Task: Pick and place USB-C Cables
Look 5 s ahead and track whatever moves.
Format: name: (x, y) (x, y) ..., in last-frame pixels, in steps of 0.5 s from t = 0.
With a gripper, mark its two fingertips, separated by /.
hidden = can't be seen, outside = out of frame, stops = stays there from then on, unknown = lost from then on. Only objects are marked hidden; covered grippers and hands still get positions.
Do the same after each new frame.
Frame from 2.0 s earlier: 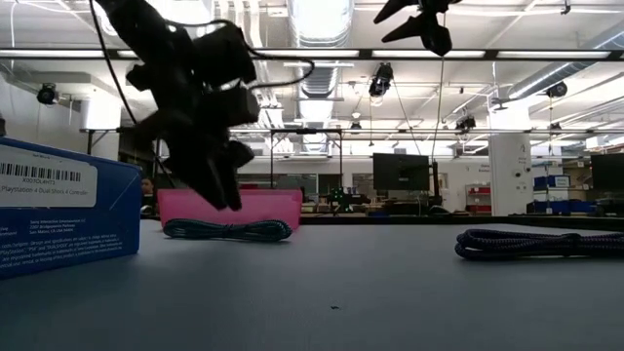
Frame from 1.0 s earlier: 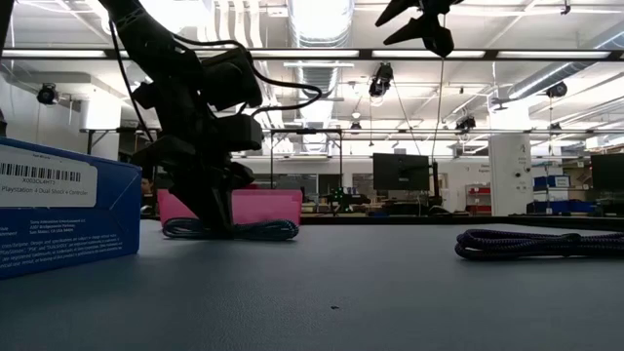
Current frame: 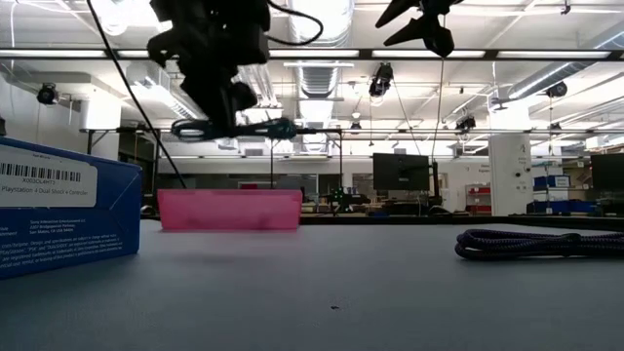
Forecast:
teal coiled USB-C cable: (234, 130) (249, 118) (248, 144) (247, 168) (244, 191) (242, 210) (242, 217) stops
robot's left gripper: (223, 133)/(222, 133) (244, 121)/(243, 120) (236, 141)/(236, 141) (247, 172)/(247, 172) (247, 193)/(247, 193) (249, 201)/(249, 201) (249, 202)/(248, 202) (248, 202)/(248, 202) (247, 201)/(246, 201) (257, 150)/(259, 147) (279, 72)/(280, 67)
robot's right gripper: (377, 28)/(384, 43) (377, 28)/(384, 42) (377, 28)/(384, 42) (377, 30)/(384, 44) (378, 32)/(385, 45) (378, 33)/(385, 46) (378, 33)/(385, 47) (378, 33)/(385, 47) (378, 33)/(385, 47) (378, 34)/(385, 47) (391, 21)/(396, 40)

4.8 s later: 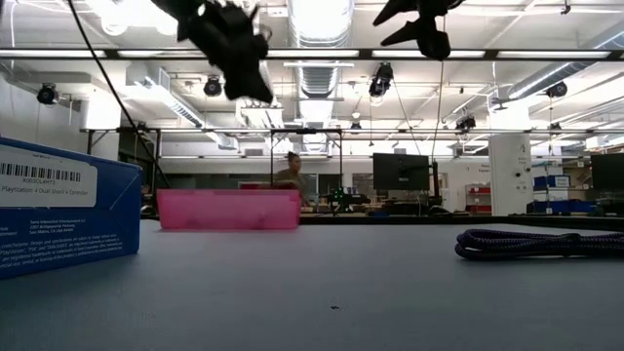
purple braided USB-C cable: (548, 245) (548, 245) (548, 245) (548, 245) (548, 245) (547, 245) (530, 224) (487, 171) (443, 119) (386, 74) (341, 39)
robot's left gripper: (269, 105)/(269, 101) (290, 32)/(290, 24) (290, 2)/outside (285, 15)/(284, 5) (285, 21)/(286, 11) (285, 24)/(286, 14) (285, 26)/(285, 16) (285, 25)/(286, 15) (289, 16)/(289, 6) outside outside
robot's right gripper: (375, 27)/(381, 43) (444, 15)/(446, 37) (539, 36)/(526, 57) (612, 157)/(583, 166) (622, 252)/(589, 247) (618, 206)/(590, 210) outside/(601, 272) (614, 266)/(611, 266) (469, 128)/(469, 129) (373, 83)/(373, 84) (338, 36)/(338, 37)

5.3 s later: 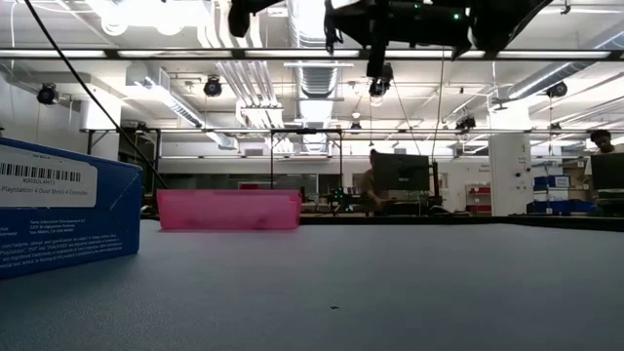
purple braided USB-C cable: (330, 24) (319, 18) (315, 19) (308, 28) (295, 40) (283, 53) (262, 80) (247, 119) (241, 161) (246, 178) (250, 184)
robot's left gripper: outside outside (315, 11)/outside (319, 1)/outside outside (304, 36)/(305, 35) (267, 81)/(268, 80) (259, 126)/(259, 125) (248, 166)/(248, 166) (254, 184)/(254, 184) (256, 193)/(255, 193)
robot's right gripper: (329, 18)/(329, 19) (315, 5)/(315, 6) (312, 9)/(312, 10) (312, 11)/(312, 12) (313, 7)/(313, 20) (334, 10)/(337, 28) outside/(351, 12) outside/(351, 9) outside/(351, 10) outside/(352, 13) (349, 2)/(353, 18)

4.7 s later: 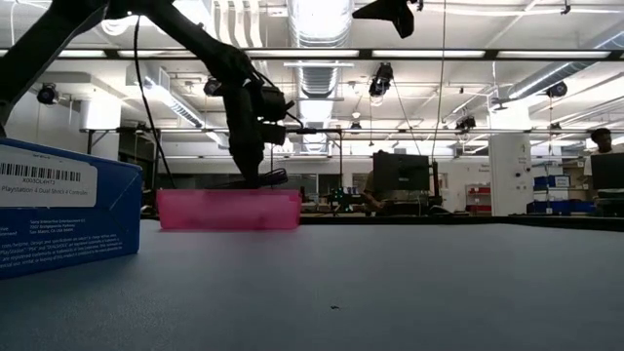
purple braided USB-C cable: (247, 182) (252, 185) (248, 193) (244, 200) (240, 205) (237, 208) (233, 211) stops
robot's left gripper: (254, 189)/(253, 188) (260, 194)/(260, 194) (261, 195)/(261, 195) (250, 208)/(250, 208) (246, 213)/(246, 212) (243, 214)/(242, 214) stops
robot's right gripper: outside/(353, 15) (347, 6)/(351, 22) (347, 14)/(351, 29) (347, 15)/(351, 30) (347, 15)/(351, 30) (347, 15)/(351, 30) (343, 14)/(347, 28) outside/(331, 2) outside/(331, 0) outside/(332, 3) outside/(332, 5)

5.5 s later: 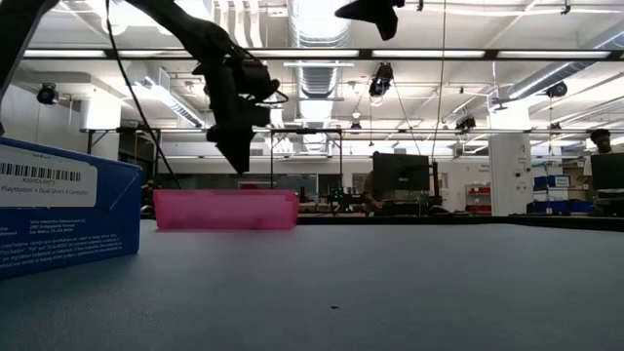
robot's left gripper: (240, 173)/(244, 172) (233, 187)/(237, 186) (235, 180)/(235, 180) (254, 124)/(254, 123) (245, 54)/(245, 53) (203, 2)/(202, 1) outside (126, 6)/(126, 6) (109, 25)/(109, 25) (111, 39)/(111, 39) (114, 43)/(114, 43)
robot's right gripper: outside/(335, 13) (341, 23)/(345, 37) (345, 37)/(349, 49) (341, 43)/(343, 49) (346, 19)/(346, 19) (344, 16)/(344, 16) (357, 15)/(357, 15) (393, 24)/(393, 24) (421, 29)/(421, 29) (449, 29)/(449, 29) (466, 38)/(466, 38)

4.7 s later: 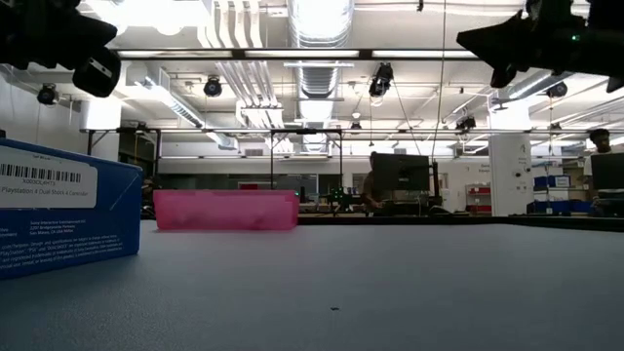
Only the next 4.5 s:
robot's right gripper: (456, 35)/(456, 35) (473, 37)/(473, 37) (481, 45)/(481, 46) (474, 91)/(474, 91) (476, 118)/(476, 118) stops

